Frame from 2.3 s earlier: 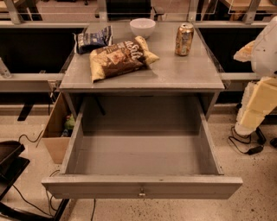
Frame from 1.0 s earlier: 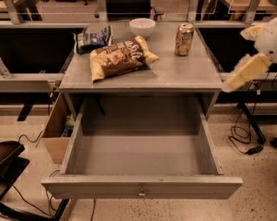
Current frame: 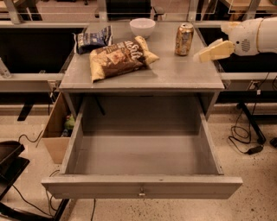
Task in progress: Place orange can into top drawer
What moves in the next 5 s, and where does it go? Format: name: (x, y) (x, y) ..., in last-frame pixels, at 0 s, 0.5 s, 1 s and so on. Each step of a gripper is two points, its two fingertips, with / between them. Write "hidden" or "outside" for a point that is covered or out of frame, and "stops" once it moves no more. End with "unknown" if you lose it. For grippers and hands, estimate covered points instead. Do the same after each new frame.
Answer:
orange can: (184, 39) (184, 39) (184, 39) (184, 39) (184, 39) (184, 39) (184, 39) (182, 40) (181, 39) (188, 30) (195, 21)
robot gripper: (195, 58)/(221, 27) (191, 58)/(219, 28) (187, 52)/(209, 33) (183, 46)/(197, 36) (177, 42)/(189, 31) (171, 39)/(182, 28) (167, 38)/(178, 28) (171, 35)/(177, 30) (171, 35)/(176, 29) (177, 25)/(181, 20) (183, 16)/(187, 10)

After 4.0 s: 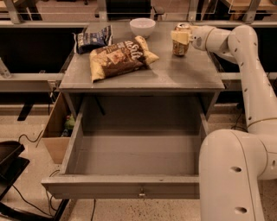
orange can: (181, 39) (188, 30) (195, 21) (205, 16) (214, 24) (207, 54) (200, 66) (187, 76) (162, 98) (143, 116) (132, 123)
robot gripper: (171, 35)/(176, 29) (177, 25)/(181, 20) (183, 16)/(187, 10) (191, 11)/(195, 5) (200, 21)/(203, 11) (195, 54)/(200, 41) (189, 66)/(195, 52) (176, 75)/(182, 62) (151, 99)/(156, 86) (132, 118)/(136, 104) (121, 126)/(126, 111)

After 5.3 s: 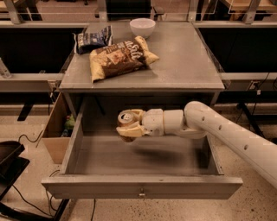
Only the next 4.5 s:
orange can: (127, 126) (123, 130) (122, 133) (122, 134) (121, 135) (121, 136) (121, 138) stops
robot gripper: (117, 129)/(121, 115) (113, 133)/(118, 119) (112, 135)/(116, 121) (112, 136)/(116, 122) (111, 138)/(116, 122) (113, 143)/(118, 118) (115, 148)/(120, 114) (122, 148)/(125, 107) (139, 138)/(133, 97) (155, 128)/(141, 87)

